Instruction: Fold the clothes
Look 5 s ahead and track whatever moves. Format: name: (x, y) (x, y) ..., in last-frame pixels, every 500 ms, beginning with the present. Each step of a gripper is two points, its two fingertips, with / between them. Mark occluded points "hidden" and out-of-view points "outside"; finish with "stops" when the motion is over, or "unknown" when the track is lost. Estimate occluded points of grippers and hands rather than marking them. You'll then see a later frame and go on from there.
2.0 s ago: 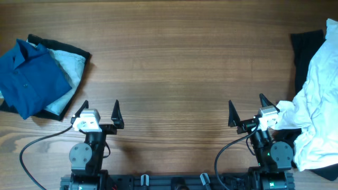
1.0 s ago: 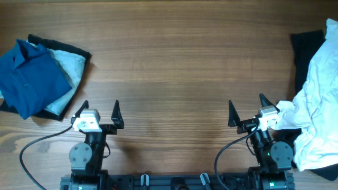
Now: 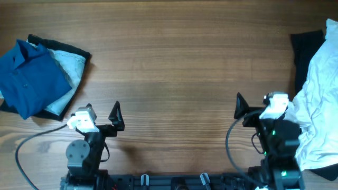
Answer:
white t-shirt: (319, 106) (319, 106) (318, 105) (301, 96) (267, 82) (256, 87) (256, 86) (248, 82) (210, 69) (207, 69) (193, 71)
black garment with white logo: (314, 106) (314, 106) (314, 106) (311, 109) (305, 118) (302, 121) stops
robot's left gripper: (91, 105)/(117, 103) (96, 100)/(121, 96) (96, 100)/(122, 96) (96, 100)/(122, 96) (97, 101)/(122, 96) (114, 93)/(135, 89) (178, 97)/(193, 100) (154, 66)/(154, 66) (129, 92)/(146, 82) (186, 99)/(198, 95) (140, 108)/(140, 108)
robot's right gripper: (240, 93)/(266, 96) (249, 92)/(272, 105) (272, 107)/(274, 109) (269, 58)/(269, 58) (164, 58)/(167, 55) (236, 67)/(263, 77) (241, 75)/(267, 88) (241, 75)/(266, 88) (241, 74)/(266, 87) (241, 75)/(267, 88) (248, 82)/(266, 90)

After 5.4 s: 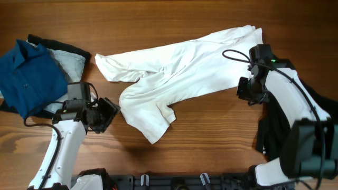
white t-shirt: (182, 73) (186, 75) (191, 76) (195, 77) (195, 77) (195, 77) (195, 77) (195, 77) (194, 77) (193, 79) (192, 84)
black garment with white logo: (300, 122) (302, 124) (305, 125) (307, 127) (310, 131) stops
robot's left gripper: (111, 119)/(119, 108) (123, 116)/(133, 107) (124, 115)/(134, 106) (124, 115)/(134, 106) (124, 115)/(134, 106) (124, 115)/(135, 105) (124, 116)/(135, 105) (124, 116)/(135, 106) (124, 116)/(135, 106) (124, 120)/(133, 113) (130, 105)/(130, 104)
robot's right gripper: (243, 97)/(250, 100) (274, 92)/(279, 96) (284, 89)/(286, 96) (286, 85)/(290, 93) (326, 69)/(326, 69) (297, 72)/(303, 85) (270, 95)/(279, 107) (273, 93)/(278, 100) (268, 95)/(268, 95) (268, 99)/(268, 99) (267, 101)/(268, 102)

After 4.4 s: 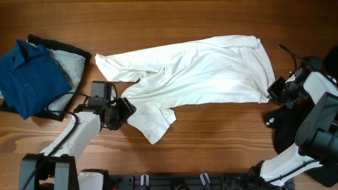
white t-shirt: (193, 78) (192, 83) (183, 80) (174, 71) (176, 56) (179, 30) (178, 51) (185, 76) stops
robot's left gripper: (124, 119)/(135, 109) (128, 106)/(131, 103) (107, 90)/(107, 90) (64, 46)/(64, 46) (87, 24)/(87, 24) outside (116, 80)/(116, 80) (122, 122)/(122, 122) (121, 106)/(128, 101) (98, 82)/(106, 75) (109, 79)/(117, 74)
robot's right gripper: (268, 99)/(268, 99) (268, 101)/(268, 101) (272, 99)/(272, 99) (315, 59)/(315, 59) (308, 32)/(308, 32) outside (288, 69)/(288, 69) (290, 104)/(290, 104) (290, 101)/(290, 101) stops

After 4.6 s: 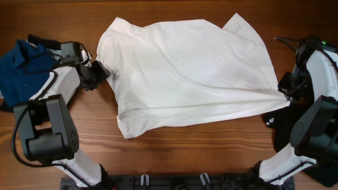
robot's left gripper: (100, 80)/(109, 73) (109, 79)/(114, 76) (84, 66)/(84, 66) (90, 83)/(99, 77) (112, 86)/(114, 84) (75, 69)/(76, 68) (100, 92)/(112, 86) (120, 93)/(120, 93) (96, 98)/(96, 97) (91, 110)/(99, 101) (117, 121)/(128, 114)

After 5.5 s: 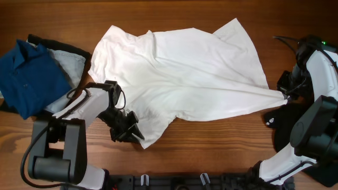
white t-shirt: (181, 78) (180, 79) (180, 79) (181, 56) (212, 71) (227, 80) (227, 80) (227, 80) (226, 81) (208, 78) (190, 70)
robot's left gripper: (140, 142)/(144, 139) (121, 135)/(129, 130) (126, 129)/(126, 129) (73, 64)/(73, 64) (61, 46)/(61, 46) (165, 84)/(174, 81) (190, 118)/(205, 116) (197, 117)/(210, 115) (201, 112)/(201, 112) (117, 68)/(117, 68) (60, 76)/(60, 76)
robot's right gripper: (287, 99)/(287, 100) (287, 99)/(287, 100) (285, 99)/(285, 99) (304, 51)/(304, 51) (331, 31)/(331, 32) (316, 47)/(316, 47) (313, 50)/(314, 50) (313, 51)/(313, 51) (312, 52)/(313, 52) (307, 59)/(308, 59) outside

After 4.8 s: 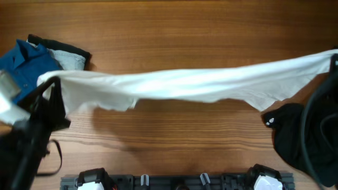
white t-shirt: (193, 84) (184, 42) (211, 1) (186, 47) (173, 69) (172, 65) (174, 64) stops
robot's left gripper: (61, 77)/(61, 77) (76, 21)/(76, 21) outside (110, 104)/(110, 104) (98, 115)/(98, 115) (97, 96)/(97, 96) (103, 68)/(104, 67) (109, 72)/(110, 71) (109, 91)/(113, 88) (98, 102)/(106, 97) (99, 101)/(106, 97)
robot's right gripper: outside (299, 13)/(299, 13) outside (267, 89)/(267, 89) (282, 105)/(282, 105) (278, 85)/(278, 85) (267, 66)/(267, 67) (265, 59)/(271, 63) (259, 76)/(264, 79) (253, 82)/(258, 85) (253, 84)/(255, 85)

